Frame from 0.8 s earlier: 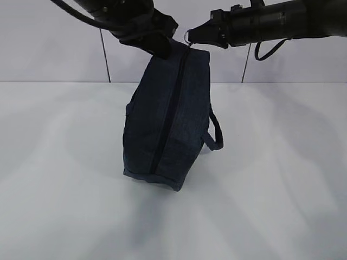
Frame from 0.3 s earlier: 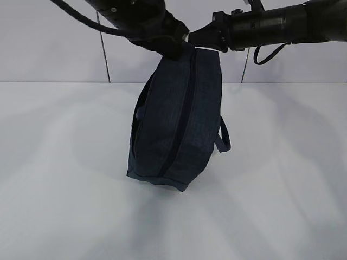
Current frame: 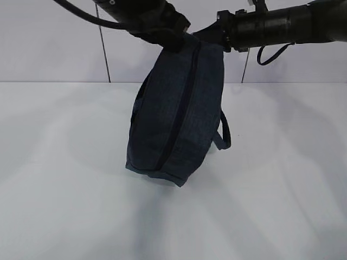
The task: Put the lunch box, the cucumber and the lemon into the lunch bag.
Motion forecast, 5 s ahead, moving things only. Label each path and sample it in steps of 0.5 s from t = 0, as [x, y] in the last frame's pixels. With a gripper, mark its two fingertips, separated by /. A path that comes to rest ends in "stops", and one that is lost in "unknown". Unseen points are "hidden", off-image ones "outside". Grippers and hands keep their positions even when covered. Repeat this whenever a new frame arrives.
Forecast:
dark blue lunch bag: [177, 110] [171, 113] [162, 119] [148, 130] [138, 144] [134, 150] stops
robot's left gripper: [178, 45]/[180, 46] [182, 45]/[184, 45] [180, 48]/[182, 49] [163, 58]/[164, 59] [155, 77]/[156, 78] [138, 80]/[154, 84] [124, 75]/[149, 80] [87, 2]/[119, 2] outside/[19, 38] outside outside
robot's right gripper: [199, 38]/[199, 39] [197, 45]/[198, 46] [200, 31]/[207, 40] outside outside outside [238, 9]/[252, 14] [246, 7]/[267, 11] [245, 38]/[273, 35] outside outside

